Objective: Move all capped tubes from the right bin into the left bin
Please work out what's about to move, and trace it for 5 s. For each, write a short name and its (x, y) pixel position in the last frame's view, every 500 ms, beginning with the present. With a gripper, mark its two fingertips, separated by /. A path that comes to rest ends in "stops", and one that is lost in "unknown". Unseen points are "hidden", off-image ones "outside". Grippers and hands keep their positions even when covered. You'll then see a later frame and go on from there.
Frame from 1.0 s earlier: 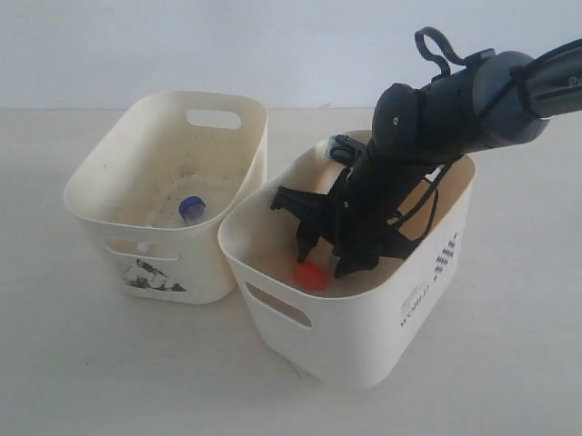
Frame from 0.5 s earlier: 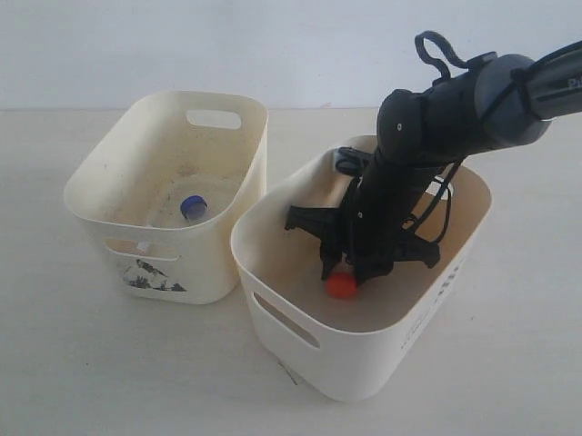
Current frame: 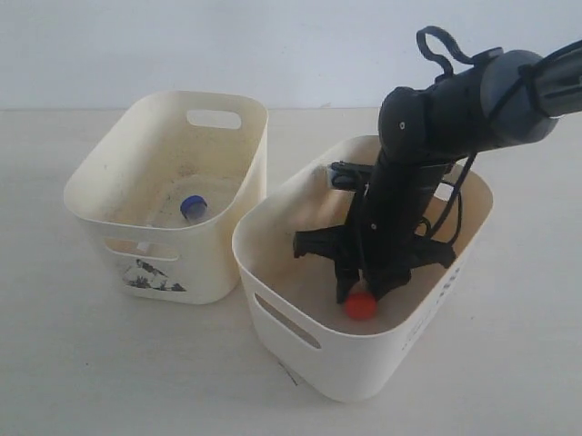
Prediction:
orange-capped tube: (363, 290) (389, 201) (298, 118) (194, 162) (176, 245) (169, 243) stops
robot's right gripper: (340, 296)/(369, 298) (354, 207)/(386, 206) (246, 97)/(278, 99) (142, 136)/(195, 129) (230, 154)/(231, 154) (319, 26)/(319, 26) outside outside outside outside outside

